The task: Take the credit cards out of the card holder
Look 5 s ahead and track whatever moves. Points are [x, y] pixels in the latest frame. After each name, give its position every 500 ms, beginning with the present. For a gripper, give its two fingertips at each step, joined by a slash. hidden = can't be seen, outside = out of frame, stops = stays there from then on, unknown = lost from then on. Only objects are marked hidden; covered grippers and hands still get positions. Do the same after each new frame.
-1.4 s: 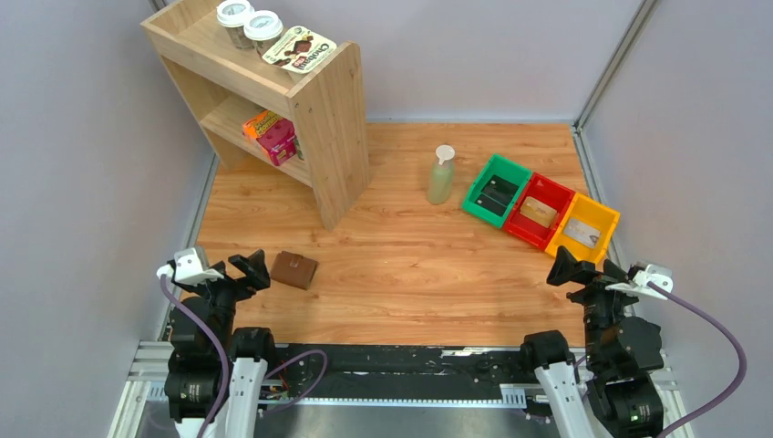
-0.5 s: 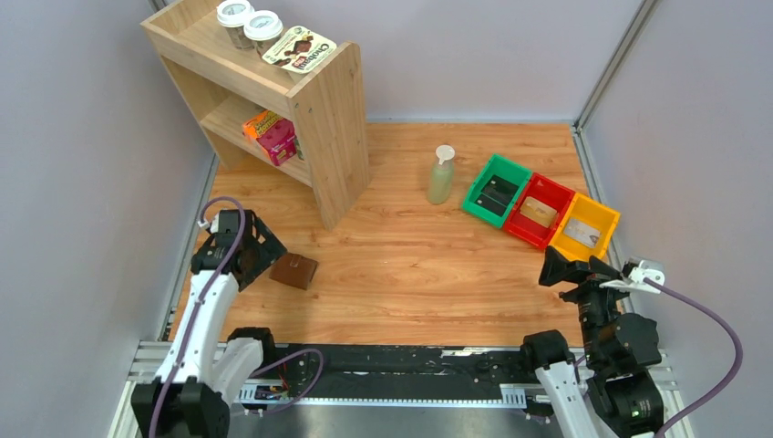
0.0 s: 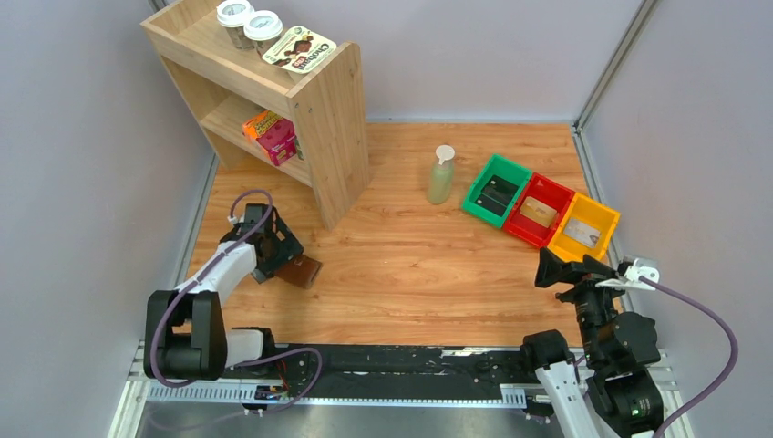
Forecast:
brown leather card holder: [298, 270] [332, 278] [366, 286] [387, 292] [389, 291] [391, 290] hidden [396, 298] stops
left gripper: [277, 273]/[301, 255] [316, 282]/[330, 262] [355, 291]/[360, 268] [379, 296]/[378, 272] [382, 294]/[380, 274] [384, 292]/[382, 276] [348, 281]/[336, 254] [311, 282]/[293, 248] [344, 288]/[335, 265] [374, 295]/[372, 281] [388, 289]/[392, 280]
right gripper: [536, 286]/[543, 249] [497, 285]/[511, 266] [458, 284]/[478, 282] [420, 288]/[443, 295] [410, 289]/[428, 294] [400, 290]/[412, 293] [361, 297]/[376, 305] [322, 326]/[335, 339] [376, 304]/[390, 311] [415, 291]/[429, 293] [411, 301]/[425, 302]

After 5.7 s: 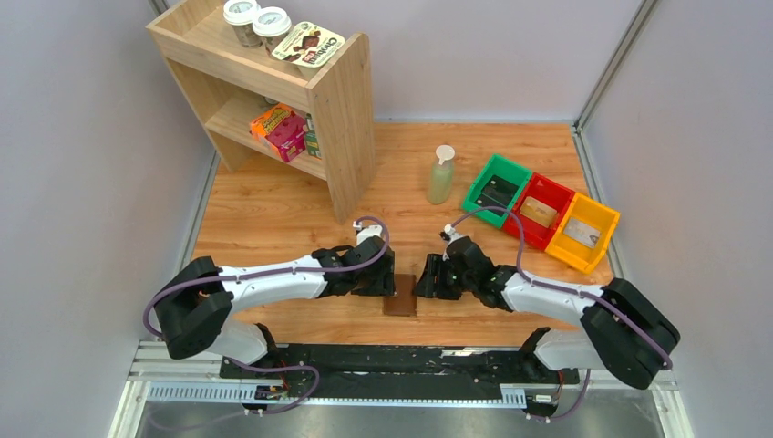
brown leather card holder: [400, 295] [398, 295] [395, 296] [395, 296] [395, 296] [395, 296] [399, 296] [403, 295] [403, 295] [403, 295] [416, 294]
left gripper: [391, 295]/[394, 286] [392, 296]/[397, 289] [393, 300]/[403, 295] [394, 301]/[406, 296] [390, 301]/[401, 295] [372, 299]/[379, 285] [367, 301]/[373, 291] [364, 304]/[367, 297] [364, 304]/[367, 298] [364, 304]/[367, 298] [375, 297]/[368, 282]
right gripper: [413, 293]/[426, 298] [405, 292]/[418, 295] [406, 292]/[419, 295] [406, 292]/[419, 295] [406, 292]/[418, 295] [407, 293]/[413, 295] [393, 301]/[404, 299] [379, 310]/[394, 303] [374, 307]/[389, 302] [375, 306]/[391, 301] [396, 300]/[412, 297]

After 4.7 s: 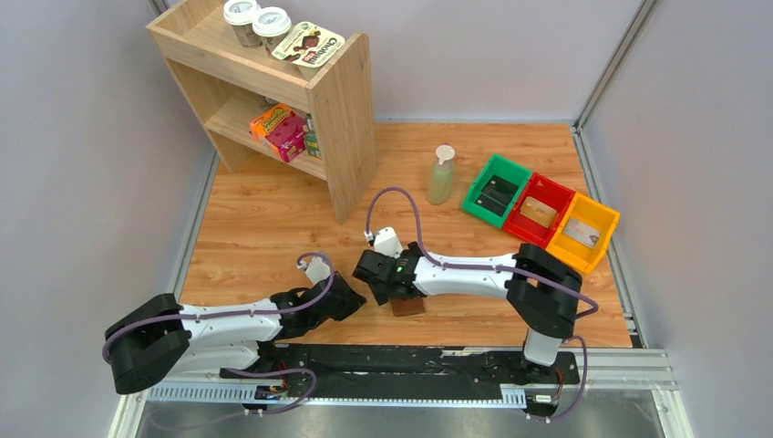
brown leather card holder: [406, 294] [421, 294] [434, 294] [434, 294] [433, 294] [425, 296] [419, 296] [416, 295] [415, 294] [410, 290] [397, 282]
left gripper: [364, 304]/[366, 299] [381, 293]/[369, 273] [403, 285]/[382, 250] [413, 295]/[404, 258] [408, 298]/[411, 293] [395, 303]/[399, 297] [387, 305]/[393, 299] [383, 303]/[388, 296] [376, 301]/[381, 293] [379, 290]/[384, 281] [378, 285]/[382, 277]
right gripper: [380, 304]/[396, 300] [404, 298]/[421, 295] [427, 293]/[443, 292] [430, 294]/[447, 293] [429, 294]/[446, 293] [409, 298]/[425, 294] [399, 300]/[414, 295] [405, 295]/[421, 292] [420, 293]/[434, 290] [426, 295]/[439, 292] [415, 291]/[430, 291]

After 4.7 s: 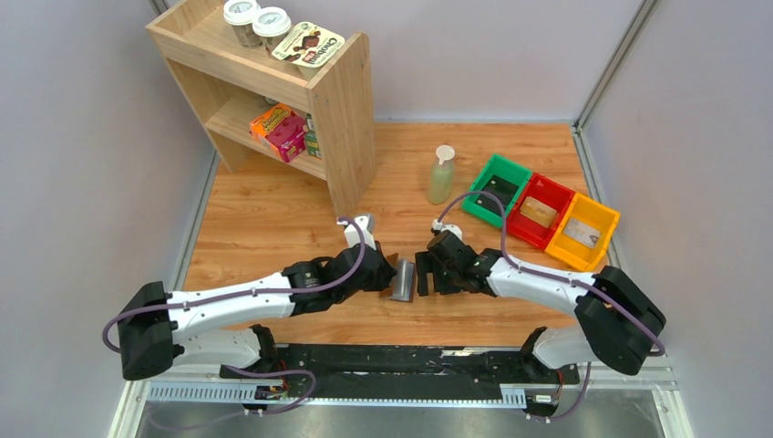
brown leather card holder: [400, 279] [395, 283] [389, 287] [384, 288] [386, 287] [387, 287] [388, 287] stops
left gripper: [391, 278]/[396, 270] [368, 290]/[372, 283] [348, 301]/[352, 294] [350, 301]/[353, 294] [352, 301]/[355, 294] [353, 301]/[356, 294] [353, 301]/[356, 294] [352, 302]/[356, 295] [350, 303]/[353, 297] [345, 298]/[348, 292] [352, 282]/[357, 276]
right gripper: [423, 295]/[437, 292] [410, 288]/[425, 290] [398, 282]/[414, 289] [393, 285]/[409, 290] [389, 282]/[405, 287] [387, 280]/[403, 285] [385, 278]/[401, 283] [377, 284]/[393, 288] [356, 293]/[373, 295] [355, 296]/[373, 295] [360, 285]/[377, 289]

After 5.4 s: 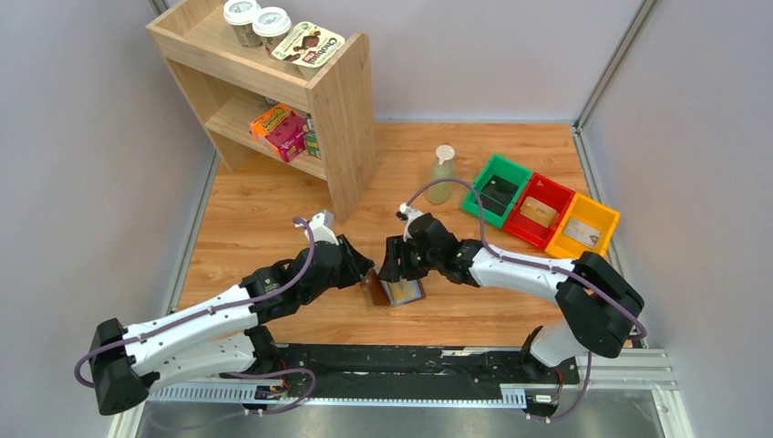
left gripper: [368, 271]/[374, 264] [382, 261]/[388, 254] [371, 271]/[376, 264] [364, 285]/[368, 280] [364, 290]/[369, 286] [366, 290]/[370, 285] [370, 289]/[375, 284] [375, 288]/[381, 283] [381, 288]/[386, 283] stops
right gripper: [379, 277]/[395, 282] [380, 283]/[396, 288] [370, 297]/[387, 299] [370, 301]/[385, 304] [381, 291]/[395, 295] [403, 275]/[413, 280] stops

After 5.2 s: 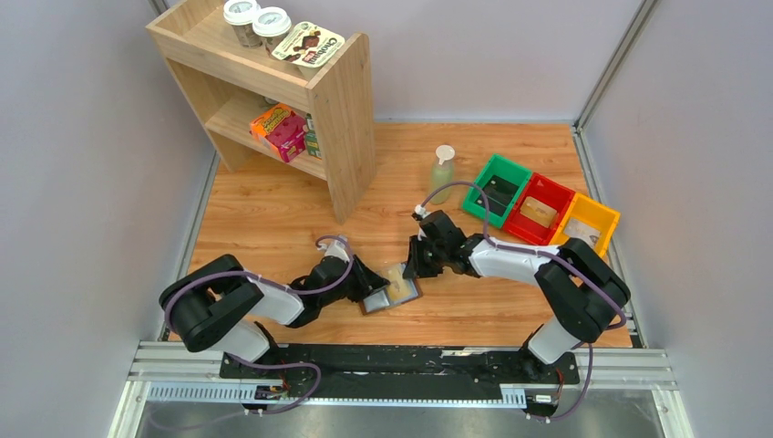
gold credit card: [396, 283] [396, 281] [393, 283] [386, 288] [384, 290] [385, 289] [385, 289] [384, 290] [379, 291] [370, 289] [365, 282]
left gripper: [386, 286]/[390, 282] [385, 284]/[389, 281] [382, 287]/[385, 283] [378, 292]/[381, 288] [377, 292]/[381, 289] [380, 290]/[383, 287] [377, 291]/[382, 288] [375, 293]/[382, 287] [374, 291]/[378, 287] [362, 290]/[365, 286] [356, 283]/[359, 280]
right gripper: [403, 277]/[411, 278] [403, 271]/[412, 272] [401, 272]/[409, 273] [390, 248]/[402, 250] [381, 232]/[395, 236] [395, 268]/[405, 271] [396, 275]/[404, 277] [396, 275]/[403, 277] [395, 275]/[402, 277] [392, 267]/[404, 271] [389, 244]/[408, 253]

